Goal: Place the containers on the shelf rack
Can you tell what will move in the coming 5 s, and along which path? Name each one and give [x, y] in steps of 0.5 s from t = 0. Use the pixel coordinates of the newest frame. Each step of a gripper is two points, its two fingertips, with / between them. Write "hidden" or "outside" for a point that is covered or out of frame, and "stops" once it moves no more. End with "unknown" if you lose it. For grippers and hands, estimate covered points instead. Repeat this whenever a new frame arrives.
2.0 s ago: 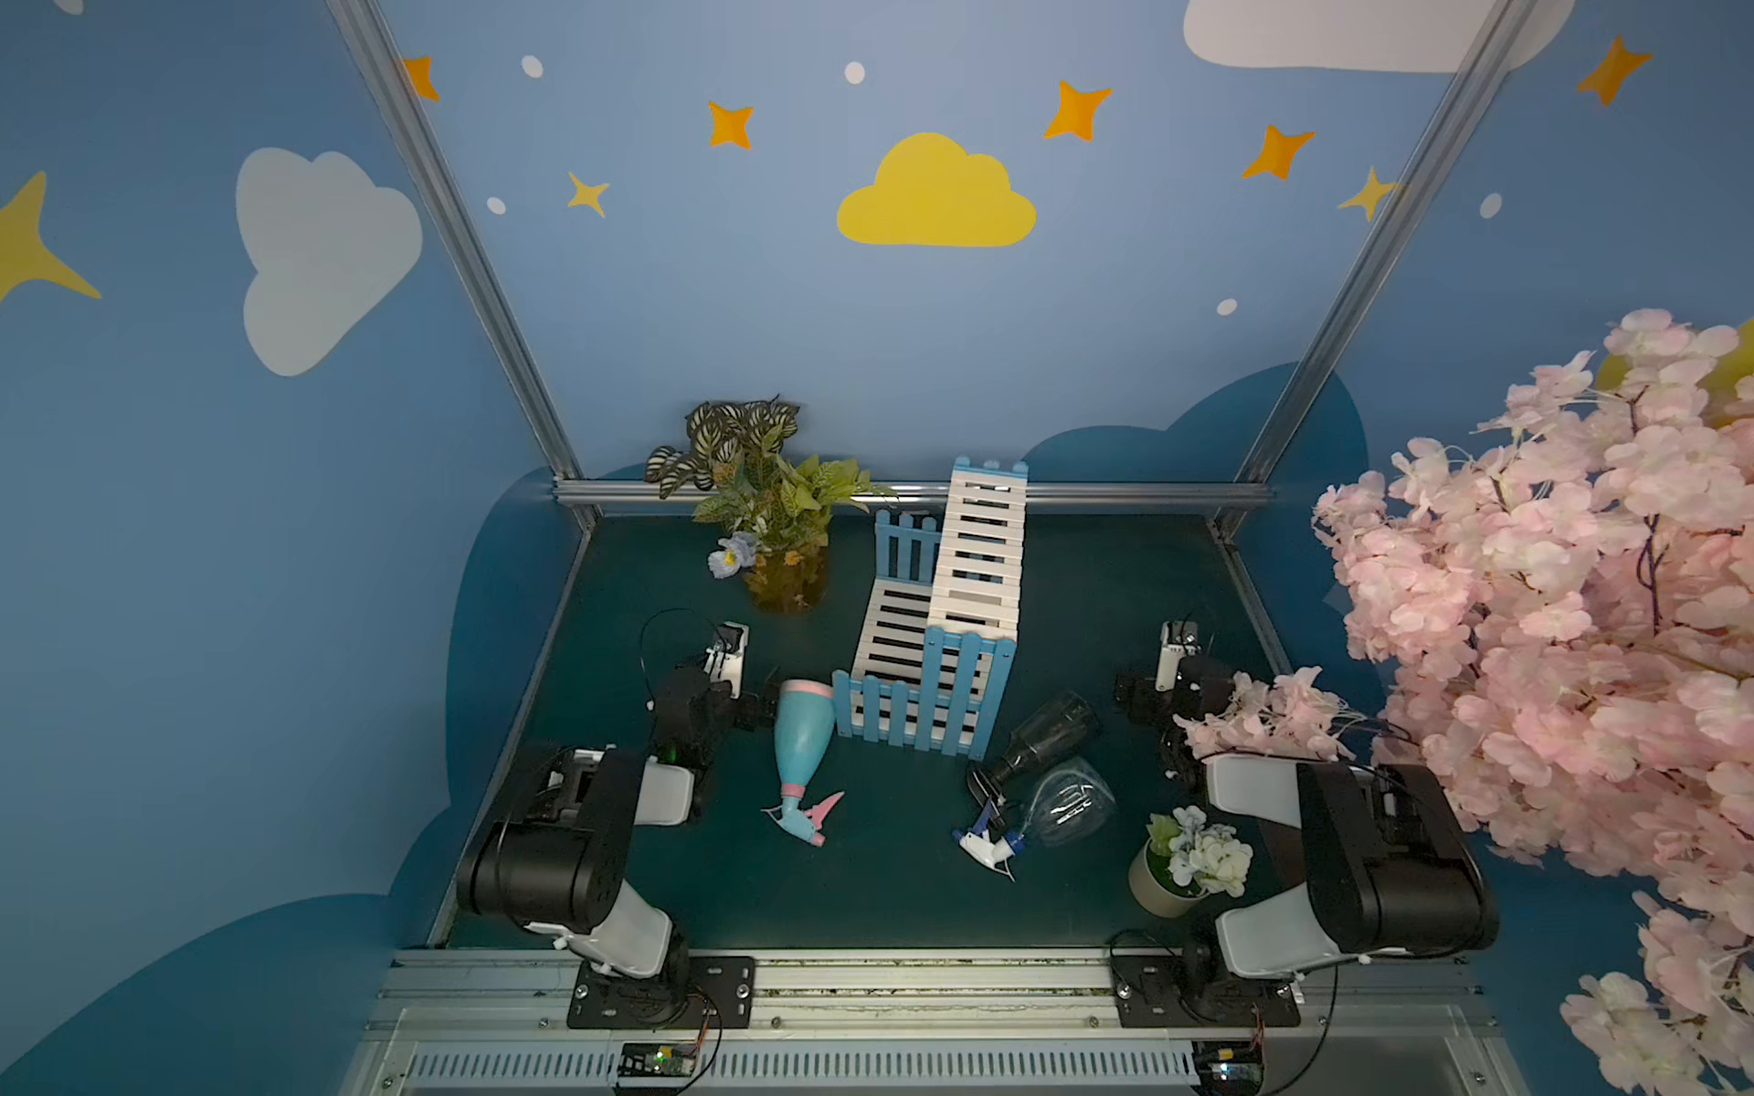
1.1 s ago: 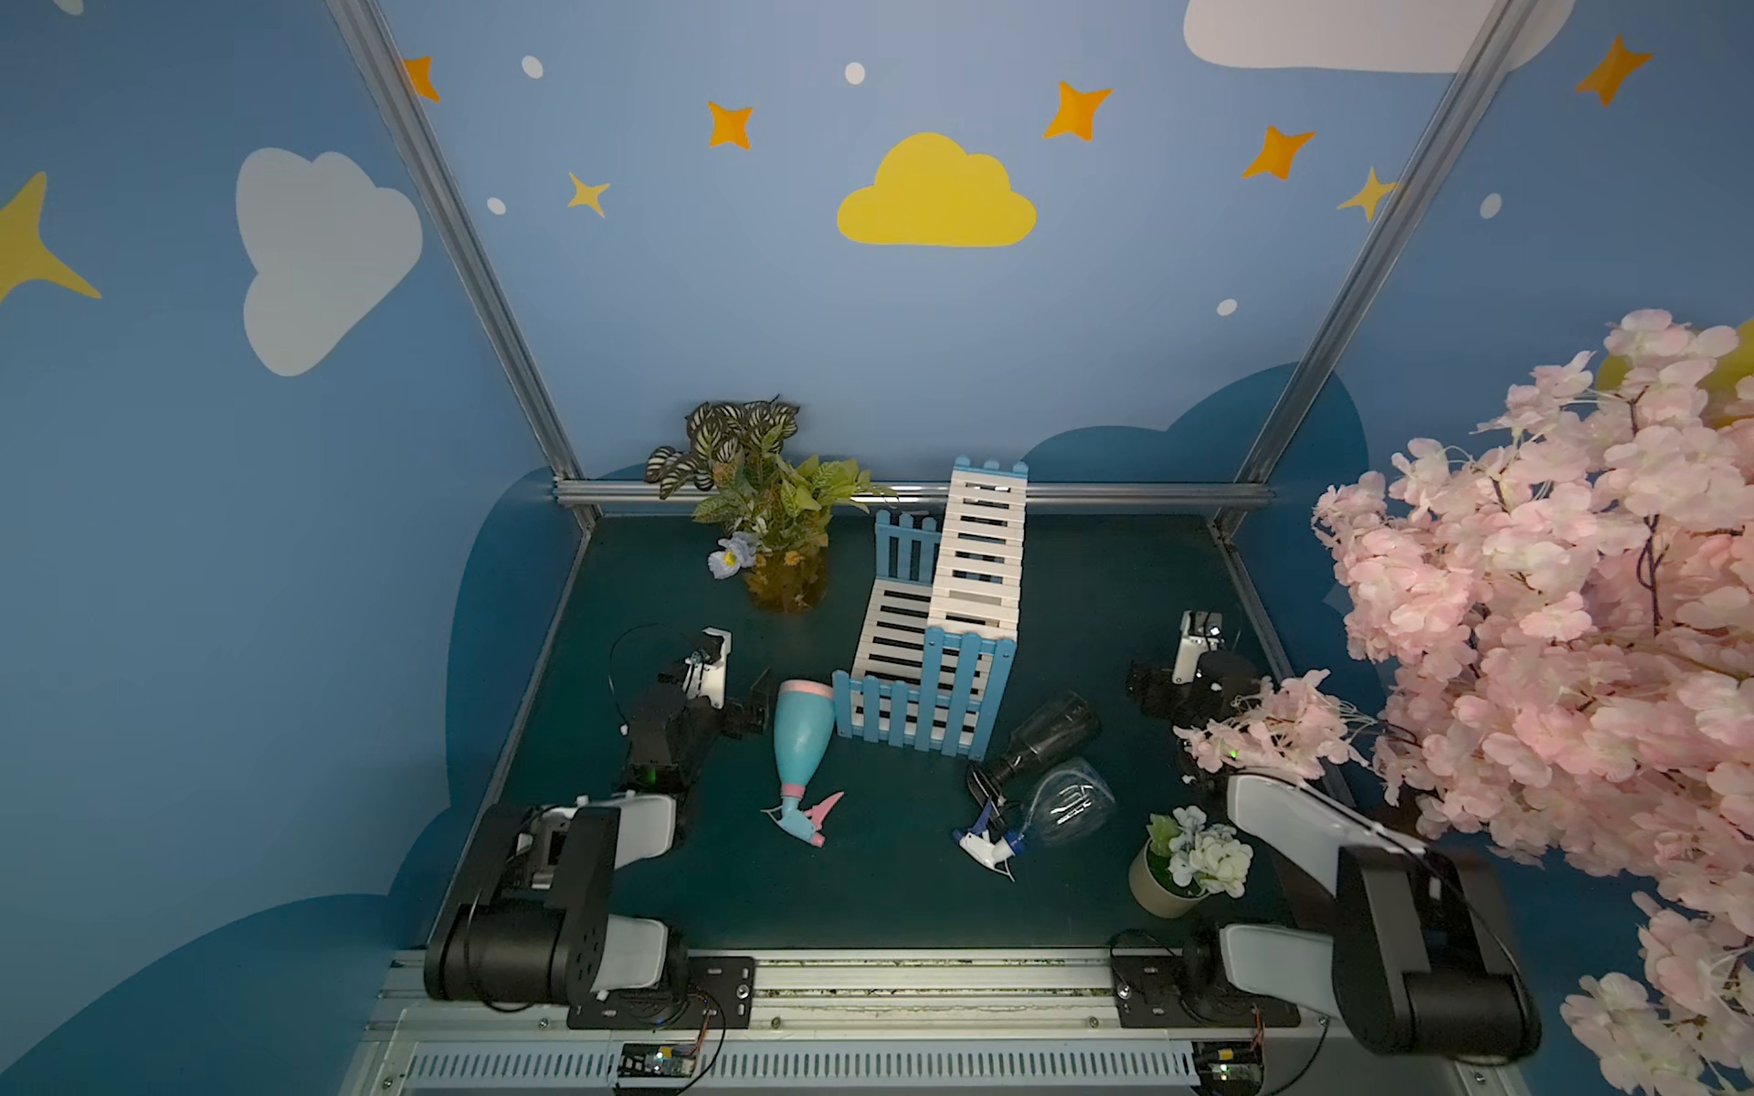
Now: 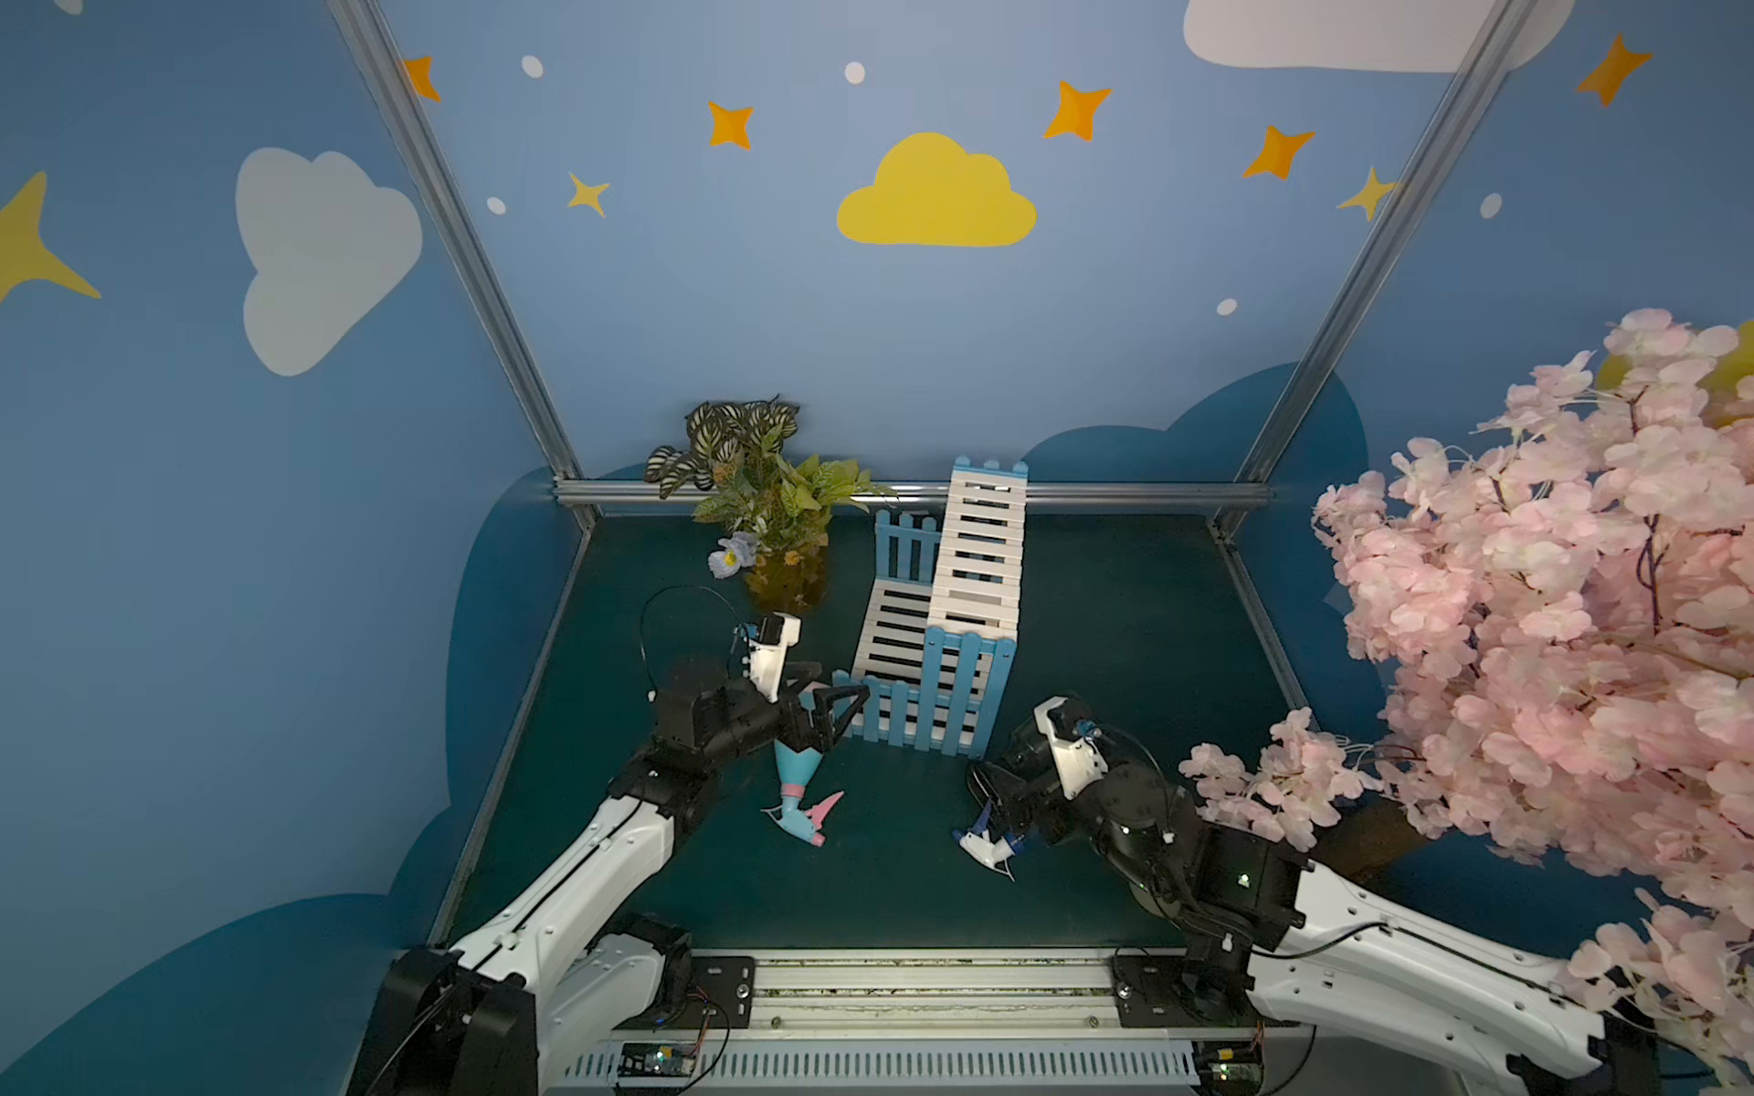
blue and white slatted shelf rack: [940, 616] [940, 616] [951, 611] [987, 597] [1005, 602] [1009, 606] [1009, 606] [1009, 600] [957, 611] [923, 598] [922, 587]
dark smoky spray bottle: [1033, 751] [1033, 751] [1033, 751] [1050, 751] [1061, 760] [1063, 762] [1077, 767] stops
left gripper: [869, 688]/[836, 737] [891, 680]/[855, 723] [904, 688]/[872, 723] [968, 723]/[937, 751] [1015, 746]/[983, 769] [992, 715]/[962, 756] [924, 701]/[896, 748] [910, 696]/[880, 745] [899, 696]/[869, 745] [894, 701]/[863, 751] [873, 715]/[845, 768]
right gripper: [968, 770]/[995, 819] [995, 734]/[1009, 781] [981, 696]/[992, 743] [1072, 680]/[1077, 712] [1060, 714]/[1070, 749] [1052, 685]/[1058, 721] [1069, 666]/[1072, 699] [1080, 652]/[1083, 682] [1052, 630]/[1058, 666] [1012, 591]/[1022, 630] [1008, 569]/[1023, 614]

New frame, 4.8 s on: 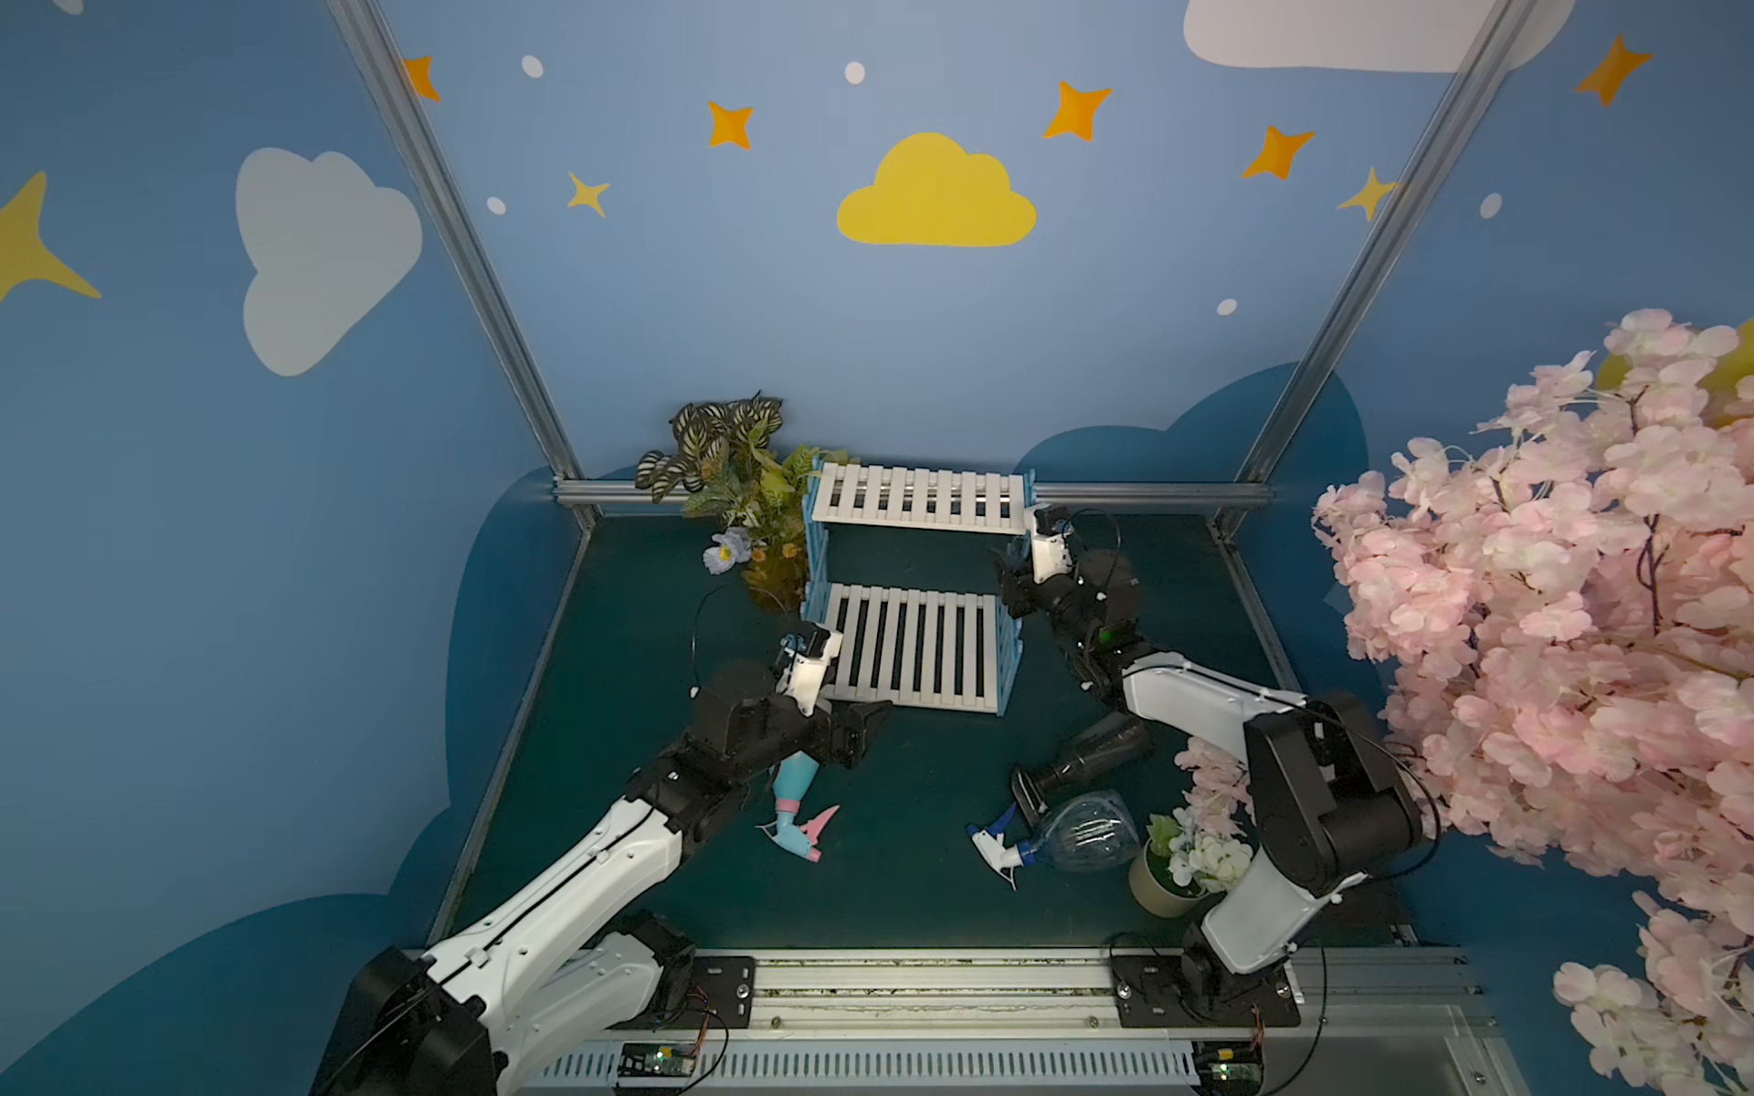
teal and pink spray bottle: [800, 767] [800, 767] [800, 767] [800, 767] [798, 764] [799, 757] [820, 745] [861, 700] [915, 664] [930, 702] [921, 740]
left gripper: [891, 704]/[858, 756] [847, 732]/[825, 786] [827, 742]/[811, 788] [810, 751]/[800, 789] [806, 752]/[799, 788] [802, 754]/[796, 786] [798, 741]/[790, 776] [813, 686]/[791, 753] [851, 739]/[813, 788] [884, 773]/[834, 801] [885, 759]/[836, 784]
right gripper: [997, 570]/[1009, 608] [1025, 567]/[1044, 622] [931, 709]/[950, 753] [848, 819]/[867, 853] [825, 804]/[843, 833] [811, 790]/[829, 817] [805, 775]/[826, 800] [847, 714]/[863, 738] [908, 672]/[917, 694] [933, 715]/[937, 734] [937, 743]/[940, 759]

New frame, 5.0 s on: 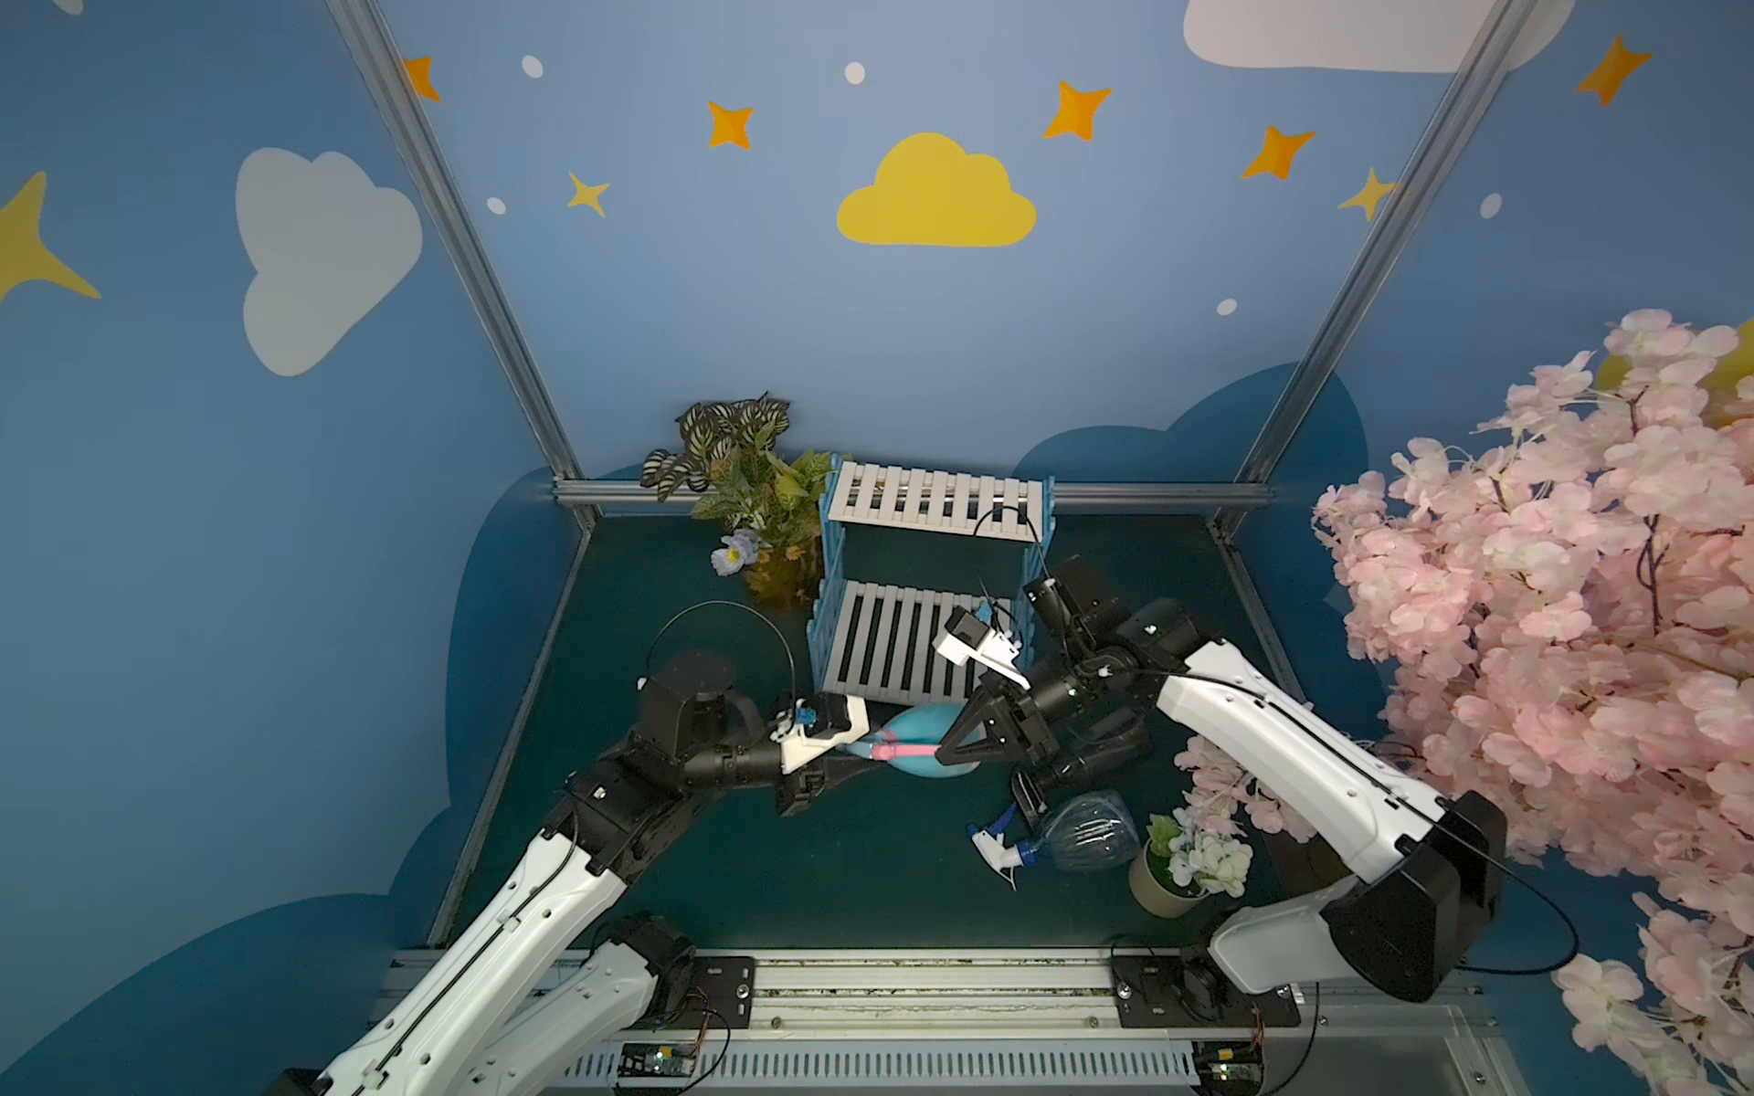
teal and pink spray bottle: [921, 740] [932, 770] [891, 701] [879, 654] [868, 613] [863, 598] [863, 591] [874, 584] [887, 569] [891, 552] [880, 543]
left gripper: [885, 759]/[836, 784] [882, 759]/[850, 775] [869, 682]/[844, 707] [884, 629]/[856, 646] [895, 583]/[865, 593] [890, 566]/[859, 576] [886, 559]/[857, 570] [892, 558]/[864, 571] [897, 557]/[869, 576] [902, 579]/[876, 606] [911, 617]/[883, 652]
right gripper: [937, 743]/[940, 759] [937, 732]/[943, 762] [997, 707]/[1036, 751] [1030, 699]/[1051, 752] [1055, 694]/[1063, 753] stops

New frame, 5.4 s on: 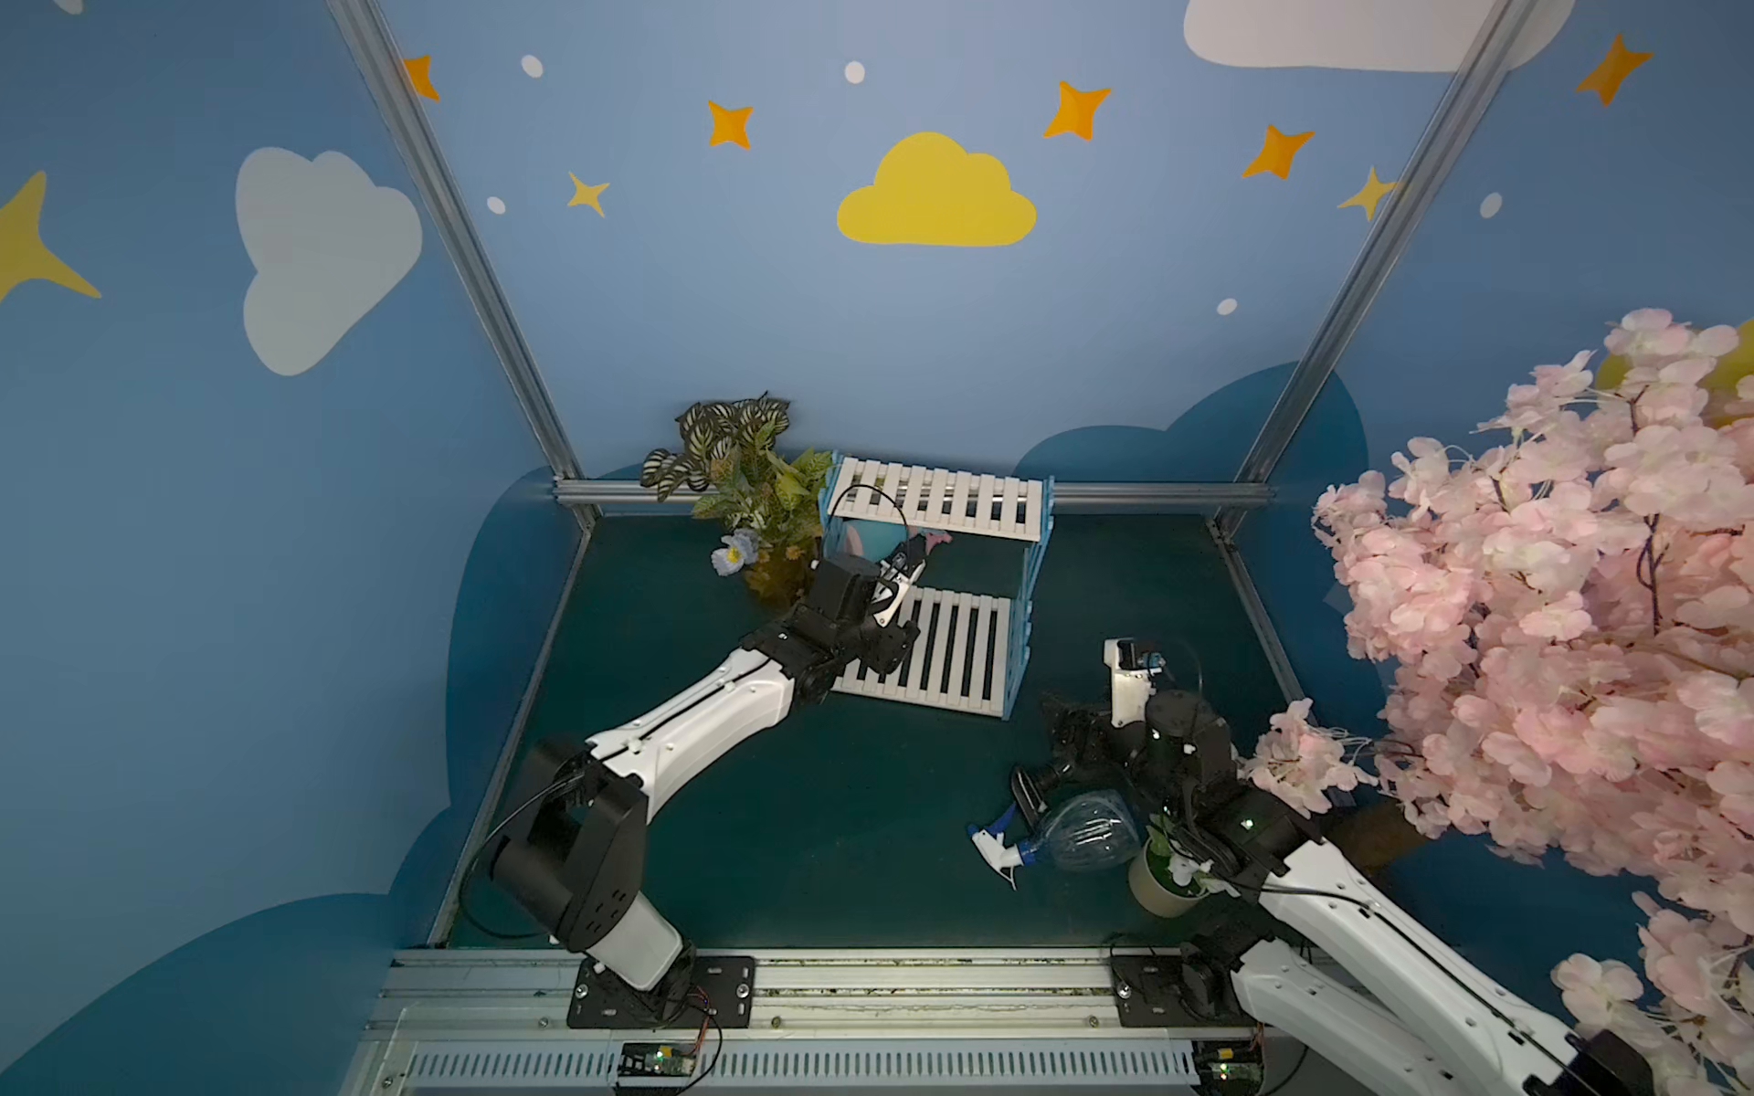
blue and white slatted shelf rack: [929, 589] [929, 589] [923, 589] [888, 597] [833, 611] stops
left gripper: [918, 636]/[891, 669] [866, 622]/[847, 666] [860, 626]/[843, 664] [853, 627]/[837, 665] [844, 627]/[830, 669] [825, 632]/[808, 680] [807, 651]/[789, 699] stops
right gripper: [1042, 699]/[1055, 753] [1006, 644]/[1009, 682] [1004, 646]/[1009, 684] [971, 646]/[980, 684] [918, 644]/[932, 682] [1004, 608]/[1015, 654] [973, 543]/[975, 574] [949, 541]/[950, 573] [944, 540]/[946, 573] [944, 543]/[947, 569] [970, 536]/[970, 555]

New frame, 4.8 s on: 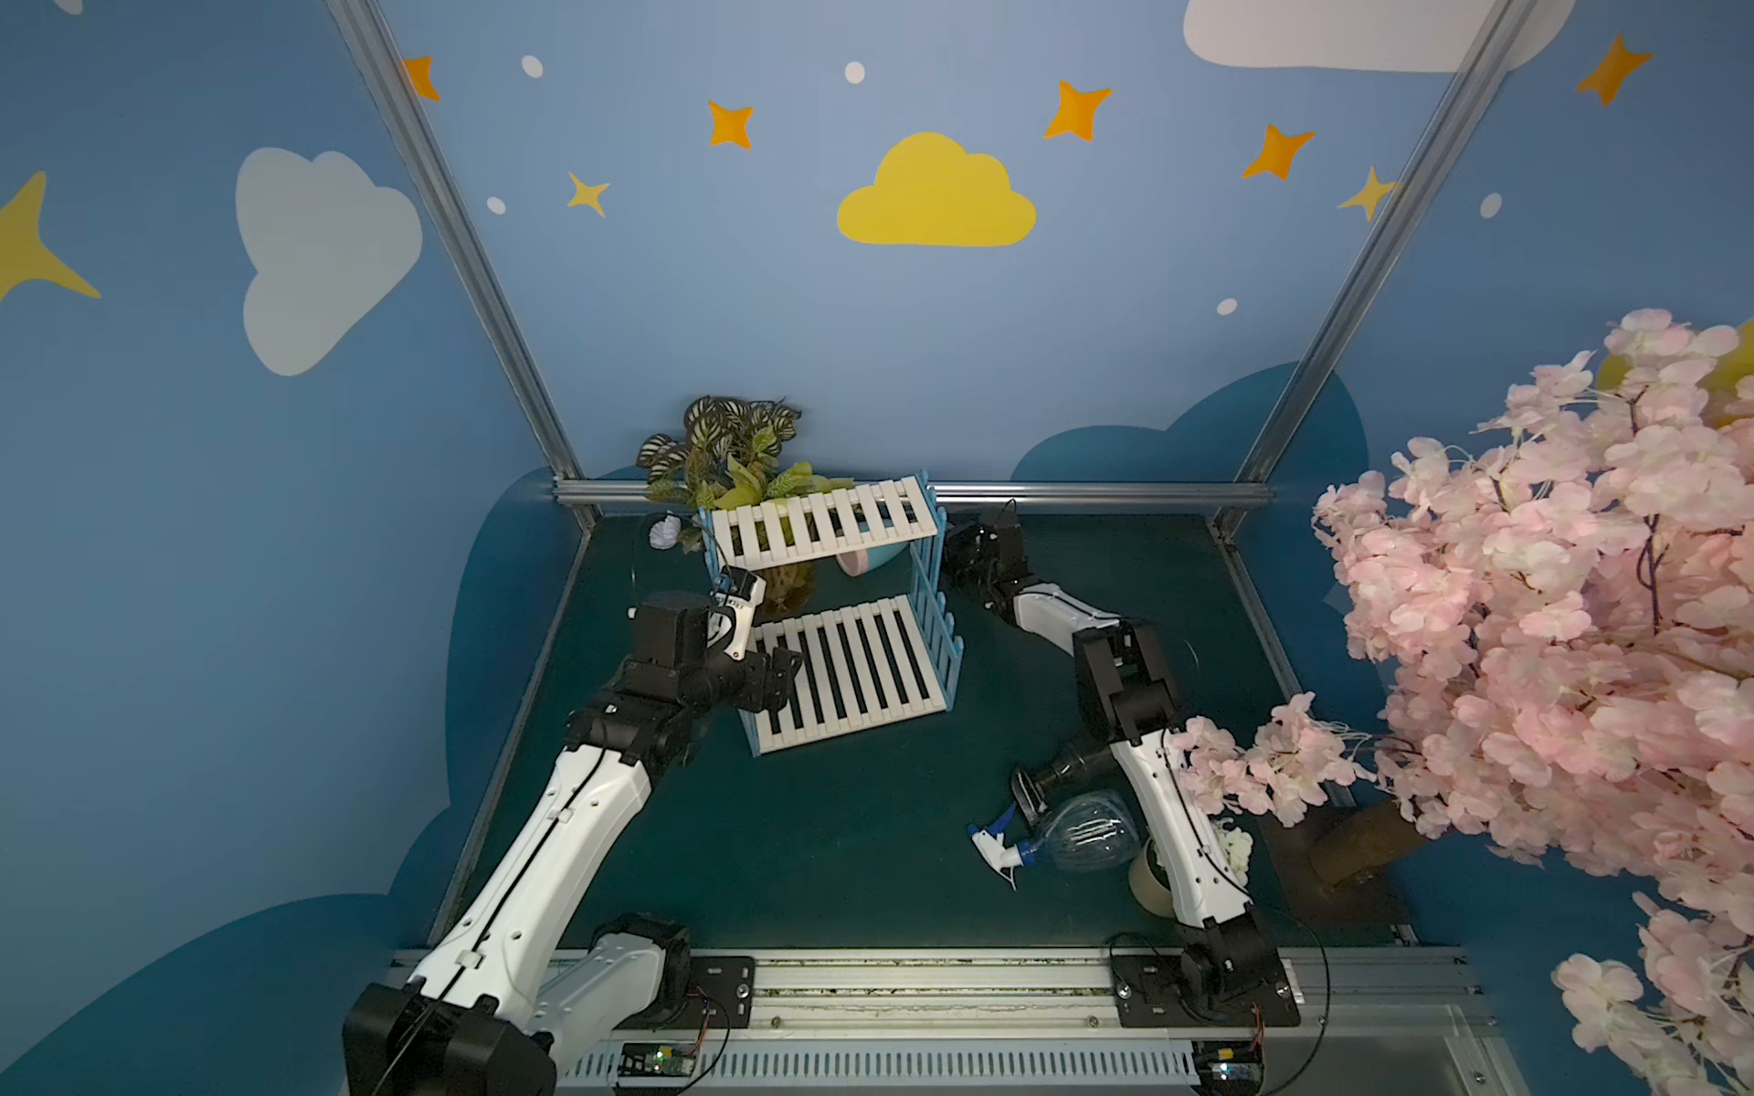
teal and pink spray bottle: [885, 543] [952, 529] [998, 535] [961, 619] [918, 733] [903, 795] [907, 797] [880, 775] [824, 698] [791, 669] [780, 670]
left gripper: [803, 655]/[786, 701] [801, 658]/[783, 708] [807, 663]/[784, 714] [839, 677]/[797, 725] [870, 658]/[857, 717] [893, 672]/[904, 726] [902, 710]/[915, 743] [890, 712]/[870, 733] [855, 658]/[828, 677] [823, 637]/[793, 654] [810, 640]/[780, 654]
right gripper: [946, 545]/[948, 564] [1008, 522]/[1003, 542] [1050, 519]/[1040, 537] [1009, 590]/[1006, 608] [954, 677]/[954, 693] [927, 723]/[929, 740] [929, 723]/[932, 745] [945, 721]/[973, 752] [992, 703]/[1029, 751] [1007, 688]/[1042, 744] [1006, 685]/[1039, 743]

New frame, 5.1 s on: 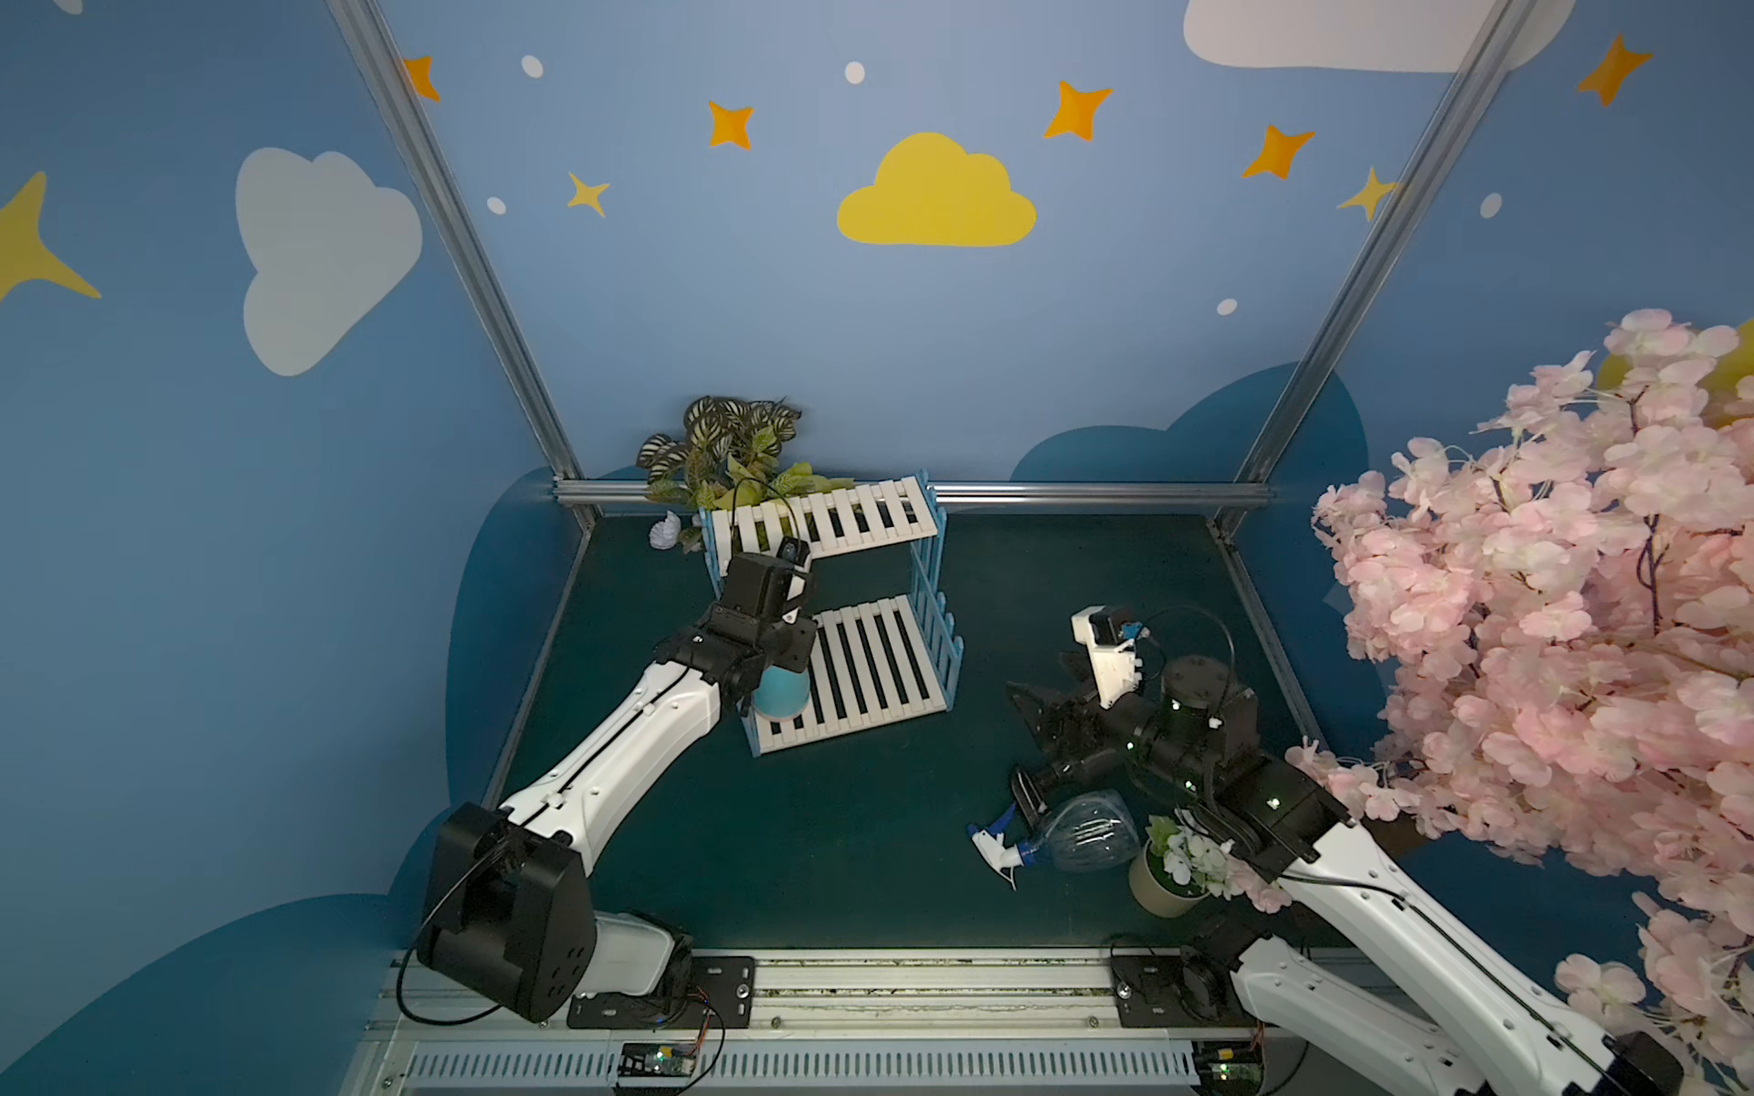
clear spray bottle with blue and white nozzle: [1066, 836] [1066, 836] [1066, 836] [1066, 836] [1066, 836] [1066, 836] [1059, 818] [1033, 793] [1000, 781] [992, 781] [937, 762]
left gripper: [808, 641]/[778, 655] [806, 632]/[780, 666] [811, 654]/[789, 705] [875, 718]/[831, 767] [878, 730]/[835, 781] [881, 743]/[839, 795] [908, 788]/[867, 833] [947, 807]/[911, 844] [967, 778]/[940, 811] [956, 762]/[932, 792] [916, 745]/[896, 773]
right gripper: [1006, 685]/[1039, 743] [1011, 687]/[1041, 744] [1022, 714]/[1042, 766] [975, 800]/[999, 838] [970, 811]/[994, 847] [965, 823]/[990, 857] [970, 797]/[988, 830] [975, 753]/[985, 783] [970, 734]/[978, 759] [968, 729]/[976, 759] [978, 704]/[989, 764]

